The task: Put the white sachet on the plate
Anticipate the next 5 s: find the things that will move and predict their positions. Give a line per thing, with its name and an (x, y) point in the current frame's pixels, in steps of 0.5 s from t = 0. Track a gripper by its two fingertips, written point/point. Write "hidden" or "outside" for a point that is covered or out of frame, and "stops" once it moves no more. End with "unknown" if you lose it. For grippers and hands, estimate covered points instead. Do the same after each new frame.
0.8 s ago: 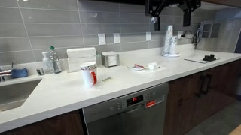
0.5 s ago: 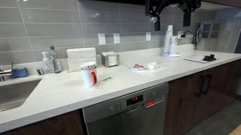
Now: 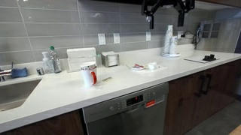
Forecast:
gripper: (179, 28)/(153, 30) (155, 36)/(136, 36) (125, 45)/(113, 44) (119, 58)/(109, 54) (119, 58)/(109, 55) (117, 61)/(107, 56) (117, 70)/(107, 65) (117, 77)/(108, 73) (117, 78)/(108, 74) (115, 78)/(107, 75) (113, 80)/(107, 78)

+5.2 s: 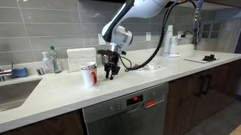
white sachet: (107, 80) (108, 79) (118, 70) (128, 64) (133, 65) (139, 66) (138, 67) stops
gripper: (112, 80)/(107, 78) (110, 79)/(110, 79) (117, 69)/(117, 69) (134, 63)/(134, 63) (140, 65)/(140, 65) (141, 66)/(141, 66) (140, 67)/(140, 67) (139, 67)/(139, 67) (138, 67)/(138, 63) (134, 63)/(135, 57) (137, 54)/(134, 49)

